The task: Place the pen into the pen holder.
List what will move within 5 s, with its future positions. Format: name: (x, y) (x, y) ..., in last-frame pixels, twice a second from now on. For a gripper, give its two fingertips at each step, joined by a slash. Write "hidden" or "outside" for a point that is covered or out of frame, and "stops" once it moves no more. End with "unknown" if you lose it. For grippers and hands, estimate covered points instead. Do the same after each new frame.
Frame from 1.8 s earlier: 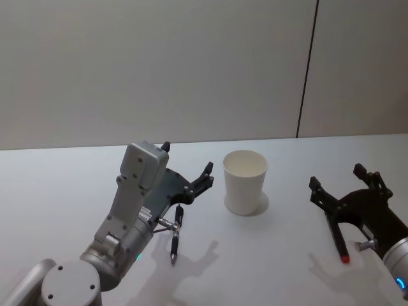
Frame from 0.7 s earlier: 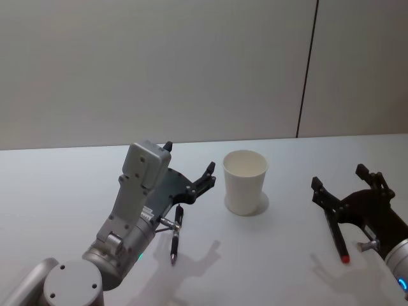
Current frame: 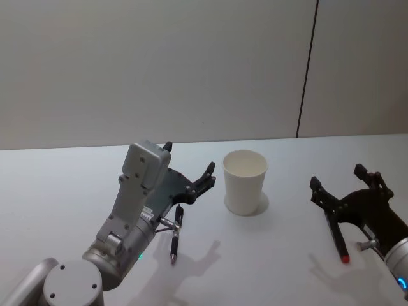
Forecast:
robot's right gripper: (312, 182)/(354, 168) (312, 178)/(353, 167) (320, 177)/(360, 170) (325, 184)/(364, 178) (322, 192)/(359, 186) (315, 196)/(351, 189) (311, 202)/(346, 194) (309, 208)/(343, 200) (309, 210)/(343, 202) (311, 211)/(337, 205) (319, 211)/(330, 208)

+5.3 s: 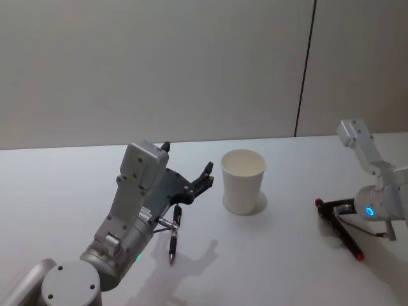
black marker with red ends: (339, 229) (337, 215) (335, 200) (332, 182) (328, 159) (322, 137) (310, 117) (294, 109) (276, 109) (261, 112) (249, 137)
robot's right gripper: (322, 210)/(328, 209) (320, 205)/(326, 203) (317, 183)/(324, 181) (314, 159)/(320, 157) (312, 134)/(319, 131) (309, 113)/(316, 110) (299, 93)/(306, 89) (285, 85)/(291, 82) (268, 87)/(274, 83) (251, 90)/(257, 87) (240, 98)/(246, 94)

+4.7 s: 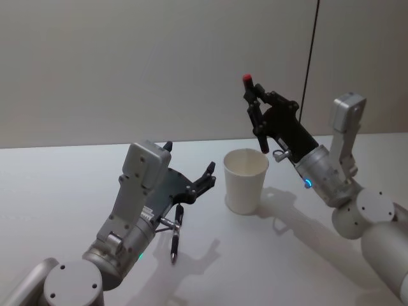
black marker with red ends: (256, 114) (244, 152) (235, 170) stops
robot's left gripper: (167, 147)/(208, 167) (167, 147)/(208, 167) (167, 147)/(208, 167) (167, 147)/(208, 167) (167, 147)/(208, 167) (167, 147)/(208, 167) (167, 147)/(208, 167) (167, 147)/(208, 167) (167, 147)/(208, 167) (166, 149)/(207, 170) (158, 161)/(197, 181)
robot's right gripper: (246, 93)/(252, 89) (236, 101)/(246, 96) (230, 108)/(255, 93) (240, 104)/(272, 86) (267, 102)/(300, 87) (295, 114)/(330, 101) (320, 136)/(357, 125) (341, 161)/(379, 152) (351, 176)/(390, 167) (354, 180)/(393, 172) (355, 182)/(394, 173)

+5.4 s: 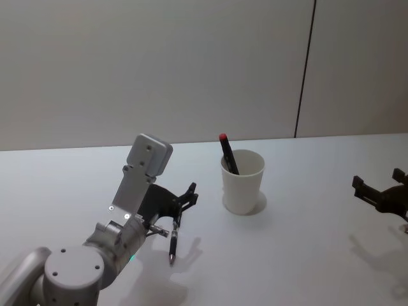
robot's left gripper: (151, 171)/(190, 189) (148, 185)/(187, 201) (149, 202)/(188, 217) (149, 209)/(187, 223) (150, 213)/(187, 226) (152, 219)/(188, 233) (154, 222)/(189, 236) (153, 223)/(189, 234) (155, 226)/(185, 236) (163, 232)/(177, 237) (167, 236)/(173, 238)

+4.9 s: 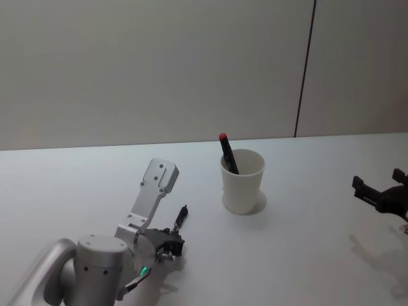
black and silver ballpoint pen: (173, 232) (174, 227) (171, 208) (171, 182) (179, 160) (186, 138) (213, 143) (240, 150) (265, 157) (286, 165) (301, 169)
robot's left gripper: (167, 236)/(173, 237) (166, 234)/(172, 236) (163, 213)/(169, 215) (162, 186)/(168, 188) (166, 159)/(172, 161) (178, 146)/(183, 149) (202, 151)/(208, 155) (230, 158)/(235, 162) (252, 165)/(257, 170) (272, 171)/(277, 177) (288, 175)/(293, 180)

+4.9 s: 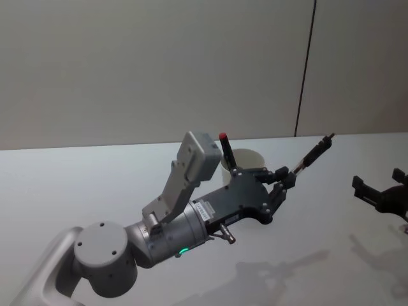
black and silver ballpoint pen: (299, 168) (306, 170) (308, 171) stops
robot's left gripper: (286, 174)/(291, 180) (293, 176)/(298, 181) stops
robot's right gripper: (355, 182)/(394, 174) (355, 182)/(394, 174) (354, 181)/(392, 171) (354, 184)/(389, 173) (357, 188)/(388, 179) (353, 183)/(380, 176) (337, 172)/(363, 167) (327, 157)/(355, 157) (315, 146)/(343, 150) (311, 144)/(337, 152) (317, 146)/(331, 152)

